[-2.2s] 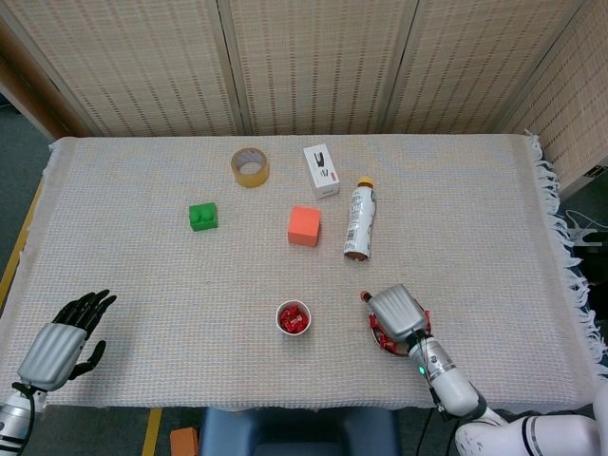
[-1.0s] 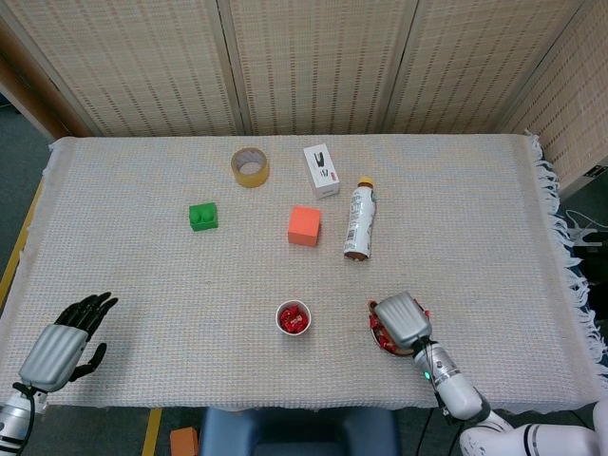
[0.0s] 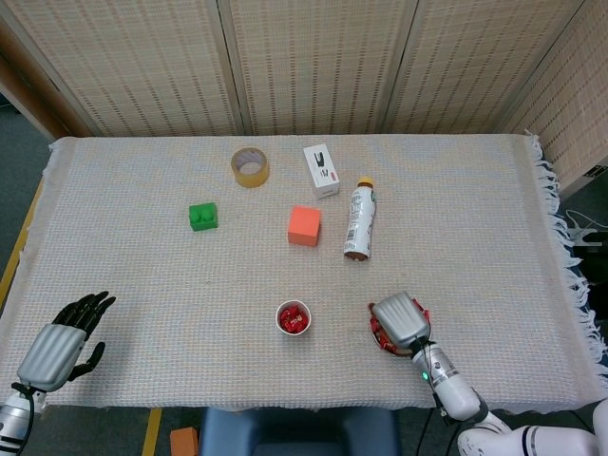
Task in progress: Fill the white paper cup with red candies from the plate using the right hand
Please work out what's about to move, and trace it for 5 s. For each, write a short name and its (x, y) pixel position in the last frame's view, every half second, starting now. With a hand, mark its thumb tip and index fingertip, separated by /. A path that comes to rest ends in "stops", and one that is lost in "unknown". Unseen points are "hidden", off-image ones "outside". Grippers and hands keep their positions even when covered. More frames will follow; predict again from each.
red wrapped candy: (375, 325) (347, 314) (299, 316) (294, 318) stops
right robot hand: (378, 328)/(371, 309) (351, 318)/(344, 300) (305, 324)/(297, 304) (313, 326)/(291, 292) (381, 330)/(364, 296) (399, 334)/(388, 309) (398, 335)/(392, 318) (397, 334)/(391, 320) (398, 334)/(392, 320) (399, 333)/(393, 318) (388, 327)/(380, 309)

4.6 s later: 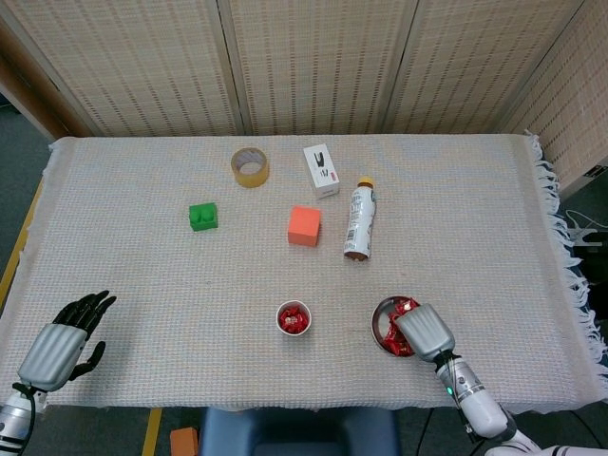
red wrapped candy: (395, 329) (383, 321) (307, 317) (293, 319) stops
red wrapped candy: (396, 318) hidden (395, 321) (395, 321) (395, 321) hidden (395, 321) (393, 321) (393, 322) (394, 321) (381, 319)
right robot hand: (399, 333)/(393, 317) (385, 326)/(377, 307) (311, 322)/(303, 304) (296, 325)/(287, 307) (299, 324)/(280, 294) (353, 312)/(331, 274) (395, 328)/(378, 297) (395, 328)/(385, 306) (394, 328)/(388, 309) (396, 327)/(389, 308) (381, 324)/(373, 303)

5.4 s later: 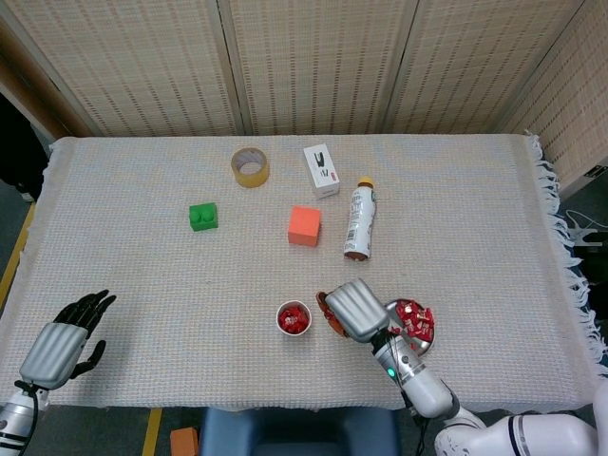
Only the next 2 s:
red wrapped candy: (330, 314) (284, 318) stops
left robot hand: (103, 341)/(116, 296) (97, 340)/(109, 294) (98, 339)/(110, 294) (96, 338)/(108, 293) (91, 333)/(98, 285)
right robot hand: (330, 319)/(320, 298) (287, 325)/(277, 306) (290, 326)/(275, 299) (300, 322)/(275, 286) (420, 325)/(409, 274)

